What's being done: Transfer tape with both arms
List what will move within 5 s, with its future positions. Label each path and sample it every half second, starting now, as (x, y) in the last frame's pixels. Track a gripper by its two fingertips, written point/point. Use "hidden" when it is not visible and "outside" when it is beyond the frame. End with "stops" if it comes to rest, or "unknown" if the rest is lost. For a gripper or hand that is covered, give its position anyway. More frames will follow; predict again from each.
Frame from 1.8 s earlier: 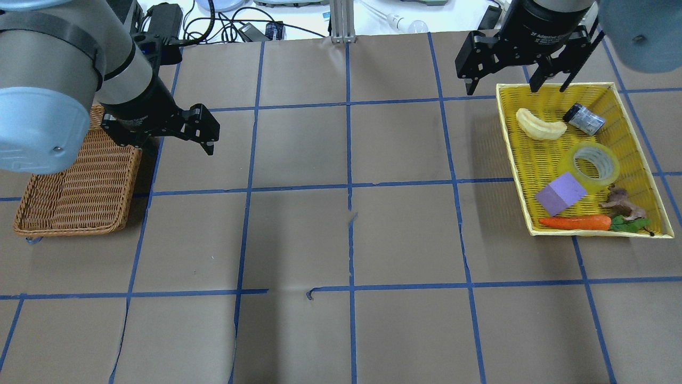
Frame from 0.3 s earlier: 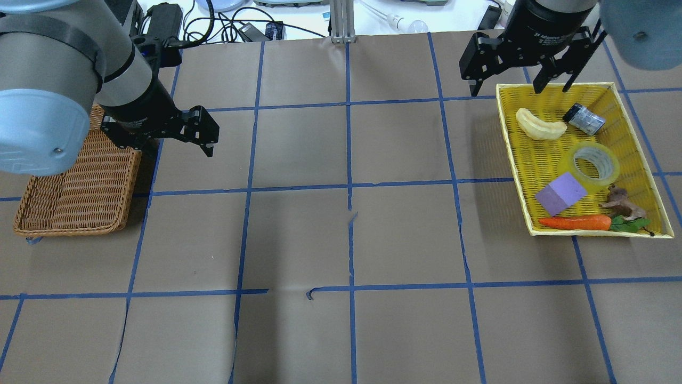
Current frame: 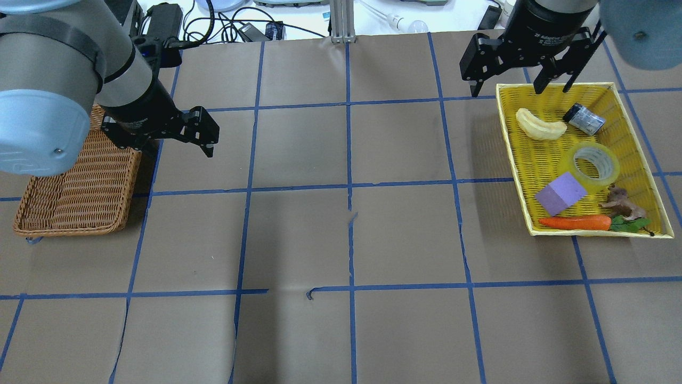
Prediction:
yellow tape roll: (593, 166) (593, 166) (593, 166) (593, 166) (593, 166) (593, 166) (593, 166) (593, 166) (589, 145) (585, 122) (505, 82)
robot's right gripper: (476, 92)/(534, 89) (476, 92)/(534, 90) (476, 92)/(534, 89) (481, 85)/(540, 83) (532, 88)/(586, 86) (590, 105)/(630, 91) (599, 138)/(628, 120) (596, 167)/(615, 152) (604, 160)/(610, 155) (602, 113)/(610, 109) (521, 75)/(530, 72)

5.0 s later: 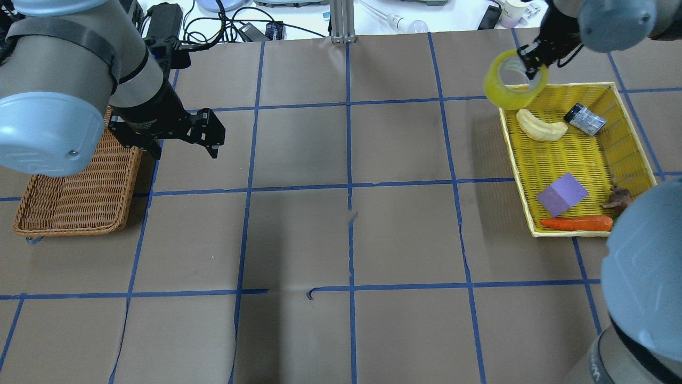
yellow tape roll: (516, 80) (405, 102) (374, 116) (356, 129) (348, 134) (348, 134) (348, 134) (348, 134) (349, 134) (353, 126) (322, 109)
robot's left gripper: (162, 154)/(214, 153) (161, 154)/(213, 152) (156, 154)/(208, 152) (160, 152)/(210, 149) (168, 125)/(216, 120) (212, 98)/(252, 87) (262, 106)/(296, 92) (305, 131)/(337, 118) (319, 145)/(347, 133) (332, 134)/(340, 131) (302, 114)/(310, 112)
robot's right gripper: (531, 75)/(540, 72) (421, 97)/(430, 96) (373, 127)/(381, 127) (363, 133)/(373, 134) (361, 106)/(397, 105) (428, 75)/(479, 71) (466, 91)/(524, 88) stops

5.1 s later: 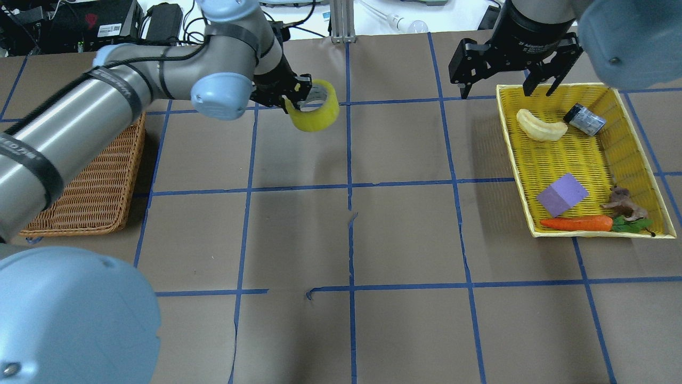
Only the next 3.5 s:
yellow tape roll: (312, 105) (203, 91) (95, 114) (73, 156) (83, 177) stops
robot's left gripper: (287, 109)/(296, 107) (180, 90)/(189, 89) (69, 112)/(79, 112) (46, 156)/(55, 157) (33, 156)/(55, 156) outside/(41, 141) (56, 120)/(108, 114) (146, 123)/(198, 118)

